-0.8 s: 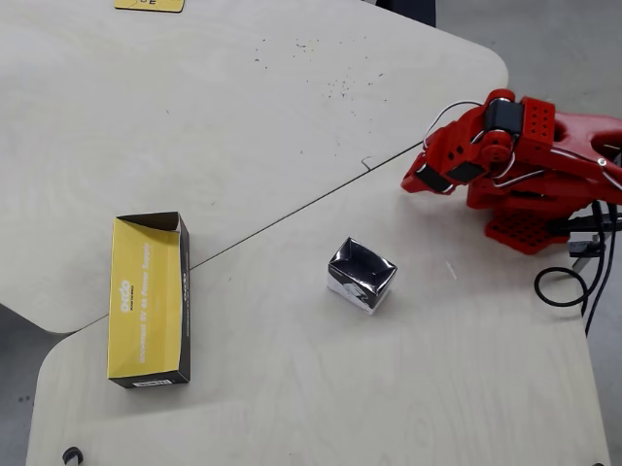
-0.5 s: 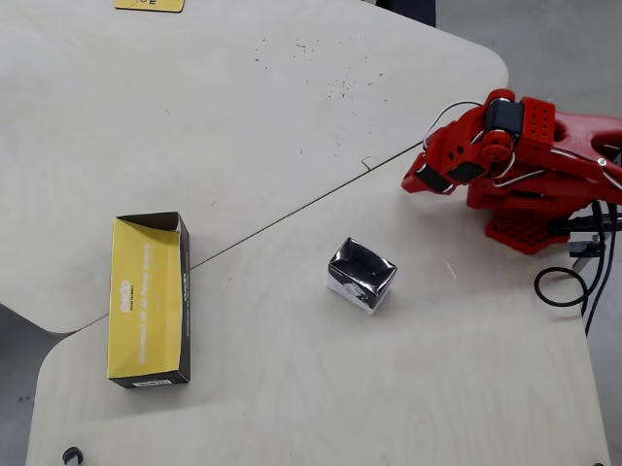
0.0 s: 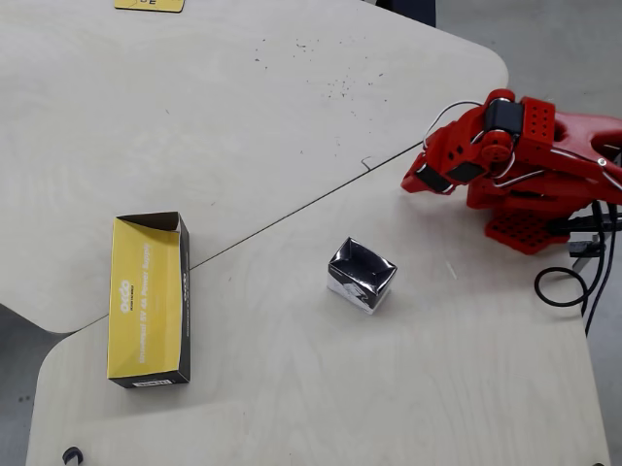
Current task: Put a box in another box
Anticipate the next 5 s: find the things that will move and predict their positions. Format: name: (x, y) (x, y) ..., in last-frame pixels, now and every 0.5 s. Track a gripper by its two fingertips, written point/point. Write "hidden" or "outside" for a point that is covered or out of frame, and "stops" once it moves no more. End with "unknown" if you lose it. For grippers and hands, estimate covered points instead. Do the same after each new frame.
gripper: (405, 185)/(405, 185) (405, 185)/(405, 185) (405, 185)/(405, 185) (405, 185)/(405, 185) (405, 185)/(405, 185) (379, 165)/(373, 173) (338, 103)/(310, 109) (340, 159)/(294, 191) (372, 206)/(333, 257) (382, 224)/(346, 275) (380, 249)/(344, 298)

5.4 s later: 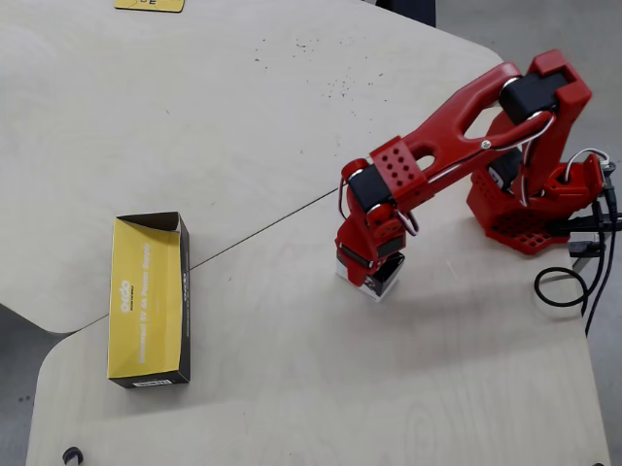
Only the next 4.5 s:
small black and white box: (370, 265) (306, 244) (213, 245) (170, 251) (152, 258) (154, 267) (156, 276) (156, 282) stops
gripper: (382, 254)/(361, 282) (326, 230)/(300, 249) (222, 243)/(191, 250) (174, 265)/(143, 267) (165, 258)/(120, 259) (215, 243)/(166, 265) (327, 188)/(311, 205) (379, 186)/(379, 186) (386, 184)/(386, 184) (404, 191)/(404, 191)

